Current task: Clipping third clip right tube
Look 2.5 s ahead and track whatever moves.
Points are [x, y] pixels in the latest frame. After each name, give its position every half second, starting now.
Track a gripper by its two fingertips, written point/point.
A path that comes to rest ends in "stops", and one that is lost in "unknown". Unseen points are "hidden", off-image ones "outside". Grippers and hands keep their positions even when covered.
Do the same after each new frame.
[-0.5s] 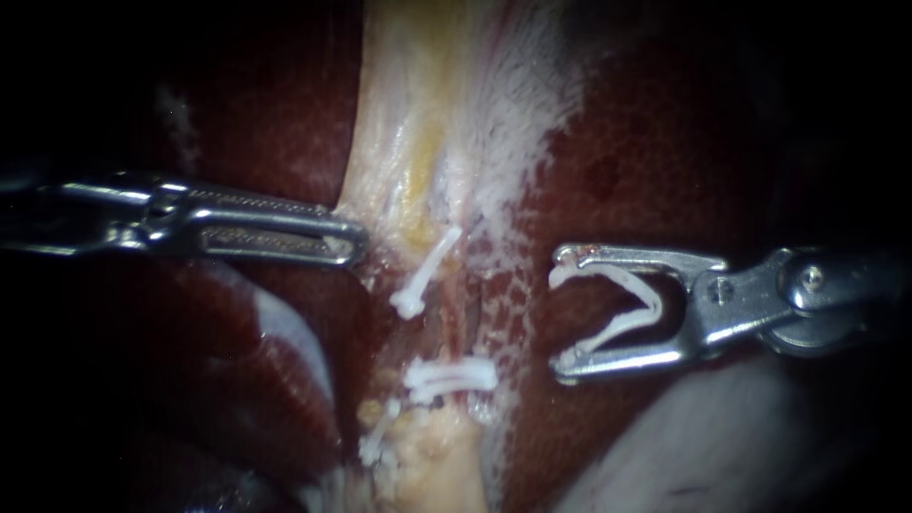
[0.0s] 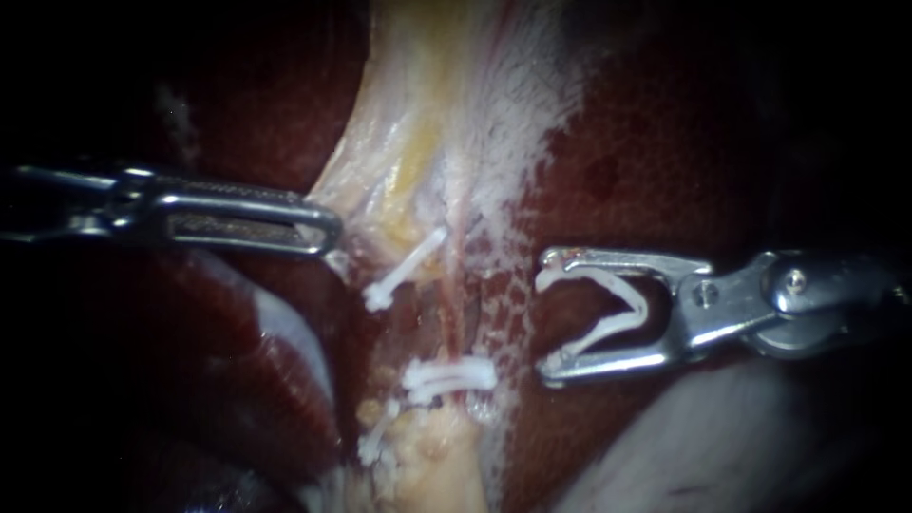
white surgical clip: [594, 316] [510, 359] [492, 335] [460, 342] [443, 345] [442, 339]
gallbladder: [402, 134] [382, 144] stops
left gripper: [339, 218]/[335, 242] [294, 217]/[285, 242] [291, 225]/[281, 252] [293, 227]/[283, 254] stops
right gripper: [542, 259]/[540, 372] [460, 311]/[462, 410] [443, 291]/[442, 388] [426, 297]/[407, 393] [408, 307]/[387, 389] [395, 319]/[383, 356]

